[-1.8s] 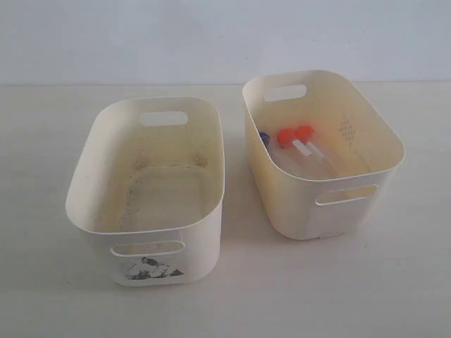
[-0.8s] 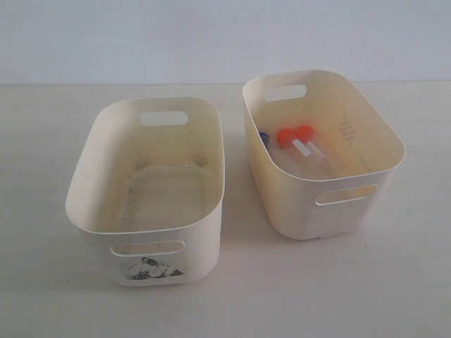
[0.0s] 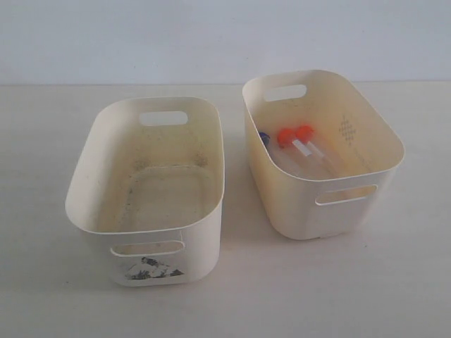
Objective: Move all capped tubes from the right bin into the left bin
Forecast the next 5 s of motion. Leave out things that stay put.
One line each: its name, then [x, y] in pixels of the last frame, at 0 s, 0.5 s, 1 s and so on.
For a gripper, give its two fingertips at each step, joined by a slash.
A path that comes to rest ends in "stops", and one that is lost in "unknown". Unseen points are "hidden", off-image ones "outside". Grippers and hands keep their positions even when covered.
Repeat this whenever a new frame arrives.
robot's right gripper: outside outside [382, 4]/[382, 4] [333, 40]/[333, 40] [316, 106]/[316, 106] [293, 111]/[293, 110] [293, 129]/[294, 129] [296, 145]/[296, 145] [284, 149]/[304, 140] [285, 158]/[311, 147] [297, 152]/[298, 151]

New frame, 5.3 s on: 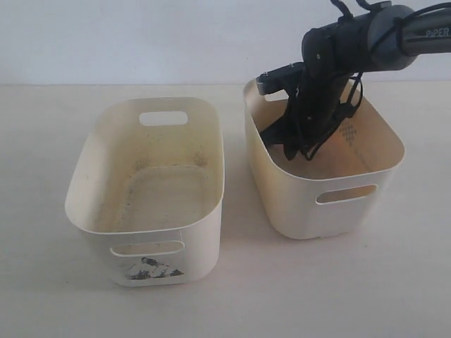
blue-capped clear tube: hidden hidden [297, 87] [213, 36] [160, 130] [152, 225] [143, 247] stops
orange-capped clear tube: hidden hidden [304, 155] [288, 159] [283, 160] [283, 160] [283, 160] [283, 160] [297, 158] [313, 155] [314, 155]
orange-capped clear tube: hidden [342, 154] [333, 158] stops
robot's right gripper: [291, 156]/[304, 151] [292, 171]/[308, 165] [292, 109]/[310, 103] [200, 28]/[221, 29] [140, 127]/[168, 118] [204, 28]/[204, 28] [313, 57]/[313, 57] [303, 124]/[304, 124] [296, 120]/[296, 120] [282, 136]/[308, 134] [283, 138]/[307, 135]

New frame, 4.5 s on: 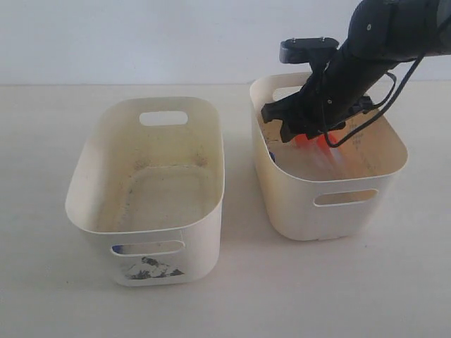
cream bin with checkered logo: [327, 156] [327, 156] [327, 156] [329, 156] [331, 156] [331, 156] [323, 157] [321, 157] stops
robot's right gripper: [282, 136]/[308, 134] [283, 138]/[307, 135] [284, 138]/[321, 133] [285, 136]/[322, 131] [285, 151]/[320, 145] [281, 153]/[317, 149] [272, 162]/[308, 161] [264, 143]/[301, 143] [267, 173]/[300, 172] [282, 177]/[288, 177] [267, 145]/[296, 140]

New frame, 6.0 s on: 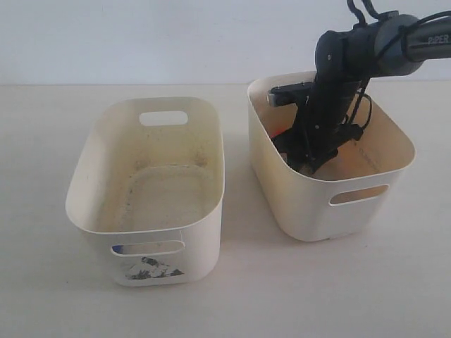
orange-capped clear tube: [294, 154] [298, 102] [241, 95] [142, 136] [146, 228] [144, 233] stops
robot's right gripper: [292, 176]/[309, 172] [288, 114]/[308, 112] [196, 71]/[218, 74] [144, 170]/[166, 160] [195, 172]/[198, 171] [276, 30]/[277, 29] [282, 17]/[283, 17] [282, 17]/[283, 17] [300, 16]/[300, 16] [309, 91]/[309, 91] [339, 121]/[340, 120]

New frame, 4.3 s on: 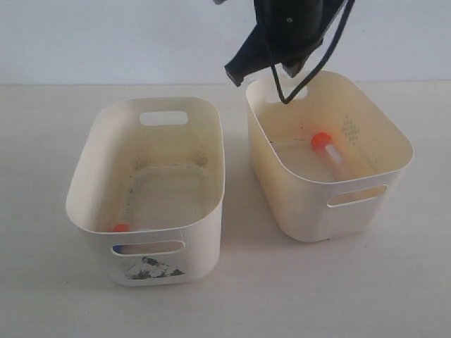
cream bin with checkered logo: [327, 156] [327, 156] [327, 156] [327, 156] [327, 156] [326, 156] [327, 156] [327, 156] [327, 156] [327, 156] [339, 154]
robot's right gripper: [291, 73]/[291, 72] [339, 104]/[339, 104] [331, 143]/[331, 143] [331, 155]/[333, 153] [305, 170]/[341, 141] [300, 167]/[338, 140] [307, 183]/[344, 157] [314, 185]/[331, 174] [311, 168]/[329, 157] [307, 166]/[337, 145] [325, 175]/[353, 159]

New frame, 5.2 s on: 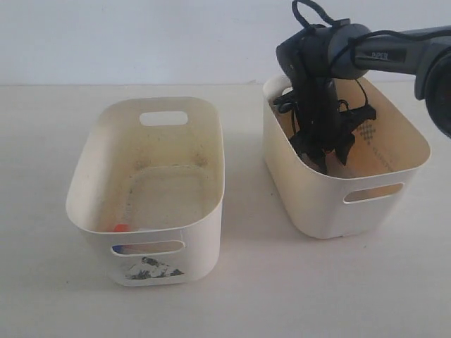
cream bin with checkered logo: [343, 154] [342, 154] [332, 155] [325, 157] [325, 157] [325, 157] [325, 157] [325, 157] [325, 157] [319, 159] [309, 162]
orange-capped clear tube: [334, 158] [328, 159] [339, 79] [334, 13] [258, 24] [177, 120] [158, 184] [152, 197] [138, 197] [129, 198] [129, 198]
robot's right gripper: [323, 180]/[340, 172] [316, 179]/[334, 171] [297, 107]/[318, 102] outside outside [149, 139]/[172, 133] [246, 101]/[247, 100] [295, 109]/[295, 109] [285, 170]/[290, 171] [267, 169]/[306, 177] [262, 204]/[303, 202]

